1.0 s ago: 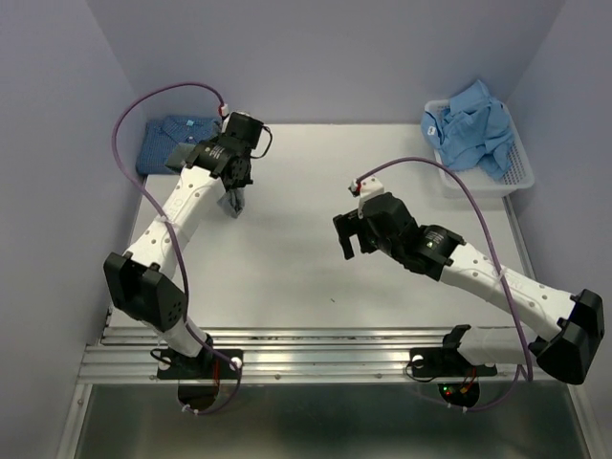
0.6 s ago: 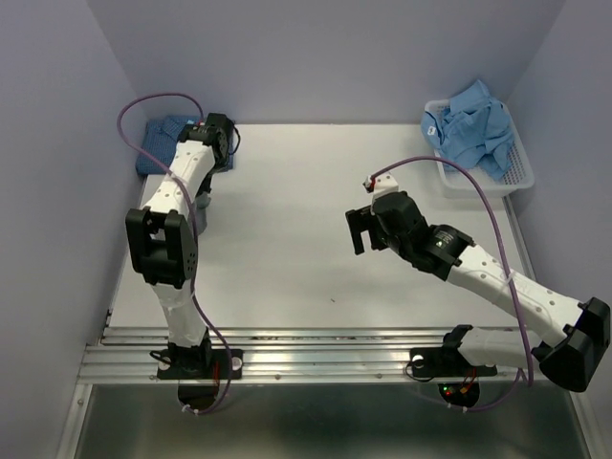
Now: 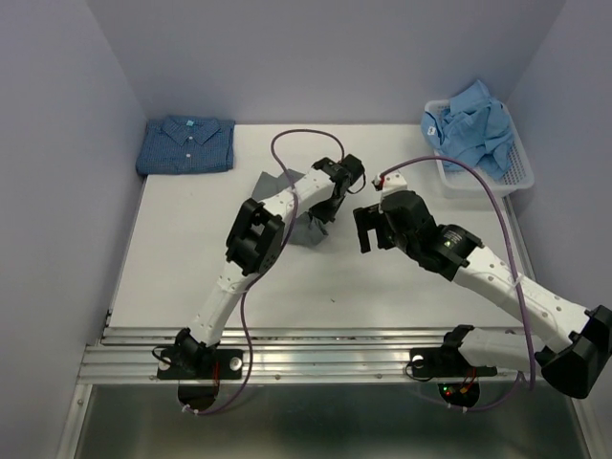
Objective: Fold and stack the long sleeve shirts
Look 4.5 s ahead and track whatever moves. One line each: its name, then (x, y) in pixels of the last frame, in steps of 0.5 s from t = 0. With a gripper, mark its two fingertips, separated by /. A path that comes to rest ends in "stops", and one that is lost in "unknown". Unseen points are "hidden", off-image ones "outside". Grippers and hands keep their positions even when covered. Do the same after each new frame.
grey folded shirt: (292, 208) (312, 208) (312, 208) (312, 208) (312, 208) (318, 208) (305, 176) (235, 134) (208, 134) (197, 143)
robot's left gripper: (315, 222)/(317, 223) (344, 199)/(371, 204) (230, 150)/(258, 140) (242, 179)/(267, 173) (264, 206)/(285, 201) (299, 209)/(301, 209) (286, 168)/(287, 169) (226, 117)/(227, 118) (189, 120)/(191, 120) (161, 128)/(189, 129)
robot's right gripper: (360, 231)/(393, 220) (362, 231)/(396, 222) (328, 219)/(358, 212) (329, 215)/(356, 214) (334, 214)/(358, 210) (333, 214)/(357, 210) (343, 210)/(369, 204) (351, 194)/(379, 188) (351, 198)/(379, 192) (355, 202)/(384, 195)

